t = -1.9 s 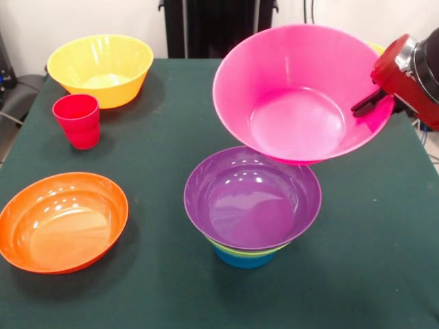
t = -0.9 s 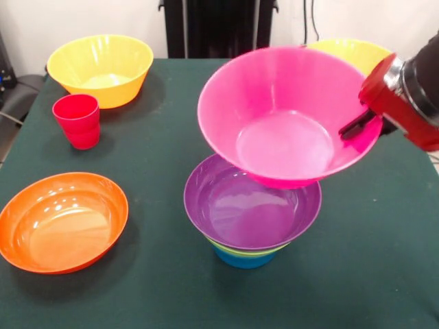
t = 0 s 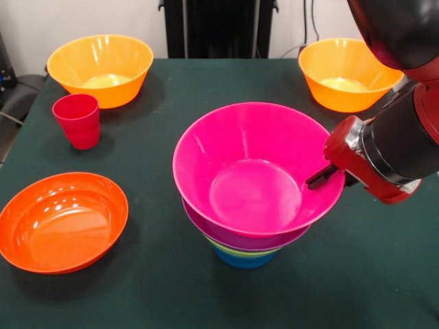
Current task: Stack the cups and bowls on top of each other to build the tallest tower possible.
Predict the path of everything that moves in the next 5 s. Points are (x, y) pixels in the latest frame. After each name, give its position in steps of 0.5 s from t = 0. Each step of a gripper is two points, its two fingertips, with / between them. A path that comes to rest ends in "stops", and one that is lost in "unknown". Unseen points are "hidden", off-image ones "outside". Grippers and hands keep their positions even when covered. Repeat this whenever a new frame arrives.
pink bowl: (259, 169) (259, 170) (256, 180) (249, 183) (242, 180) (244, 170) (245, 166) (236, 165) (232, 168) stops
shallow purple bowl: (250, 199) (250, 199) (249, 200) (244, 200) (240, 197) (239, 193) (239, 192) stops
gripper: (317, 191)/(317, 191) (317, 193)/(317, 193) (316, 200)/(316, 200) (310, 210)/(310, 210) (302, 206)/(302, 206) (302, 196)/(302, 196) (305, 188)/(305, 188) (295, 190)/(295, 190) (292, 196)/(292, 196) stops

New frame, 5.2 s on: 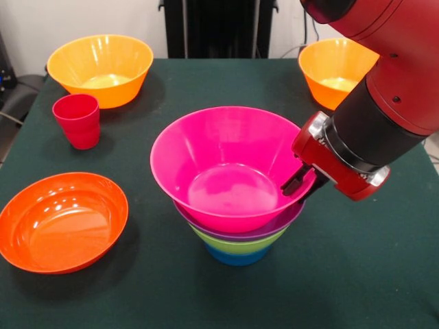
pink bowl: (233, 169) (234, 170) (235, 170) (235, 170) (237, 171) (239, 171) (239, 171) (243, 171) (248, 173) (251, 175) (252, 175)
shallow purple bowl: (237, 189) (238, 189) (239, 189) (239, 189) (241, 190) (243, 191) (244, 191) (247, 192) stops
gripper: (292, 198)/(292, 198) (293, 199)/(293, 199) (293, 199)/(293, 199) (294, 199)/(294, 199) (296, 199)/(296, 199) (299, 199)/(299, 199) (299, 199)/(299, 199) (298, 199)/(298, 199) (310, 209)/(285, 189) stops

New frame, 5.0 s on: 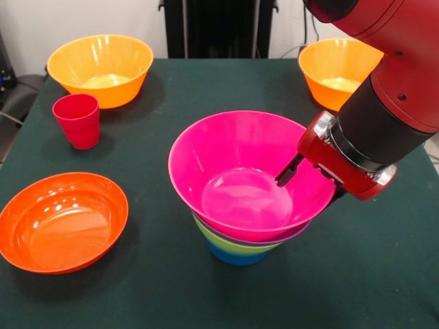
gripper: (311, 209)/(286, 188) (327, 201)/(301, 182) (345, 189)/(318, 169) (379, 139)/(349, 118) (401, 23)/outside outside outside outside (161, 25)/(119, 6) (168, 59)/(125, 42) (171, 86)/(127, 70)

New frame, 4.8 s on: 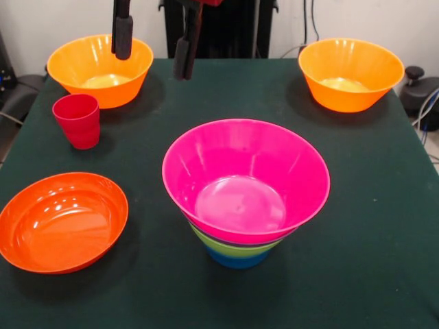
gripper: (176, 76)/(132, 60) (146, 97)/(104, 82) (114, 122)/(74, 108) (113, 165)/(73, 152) (143, 189)/(105, 177) (152, 204)/(117, 194) (114, 199)/(80, 190) (81, 198)/(48, 189) (99, 210)/(66, 203) (107, 236)/(77, 229) (101, 258)/(73, 252)

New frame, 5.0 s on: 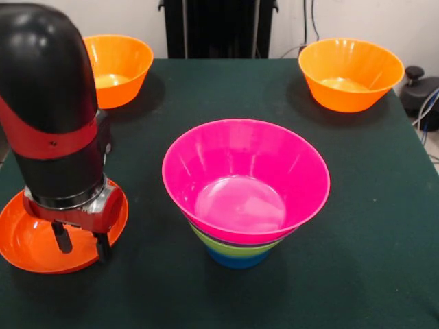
shallow orange bowl: (63, 223) (58, 222) (52, 225) (51, 223) (51, 222) (51, 221) (28, 216) (13, 215) (28, 198) (36, 173) (36, 135)
gripper: (101, 257)/(73, 250) (98, 274)/(72, 266) (97, 274)/(70, 267) (102, 268)/(75, 261) (111, 260)/(84, 253) (107, 257)/(80, 250) (88, 246)/(82, 244) (69, 227)/(69, 227) (87, 209)/(87, 209) (93, 185)/(93, 185) (92, 155)/(92, 155)

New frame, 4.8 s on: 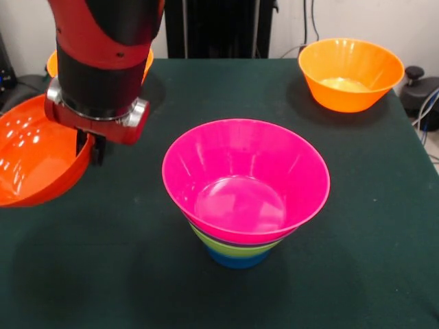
shallow orange bowl: (32, 149) (45, 103) (86, 62) (98, 66) (127, 84) (187, 84) (236, 87) (257, 118) (261, 143) (255, 151) (250, 151)
gripper: (92, 168)/(92, 168) (104, 123)/(104, 123) (158, 78)/(158, 78) (180, 83)/(180, 83) (206, 109)/(206, 109) (255, 115)/(255, 115) (300, 118)/(300, 118) (319, 148)/(319, 148) (319, 174)/(319, 174) (309, 182)/(309, 182) (301, 181)/(301, 181)

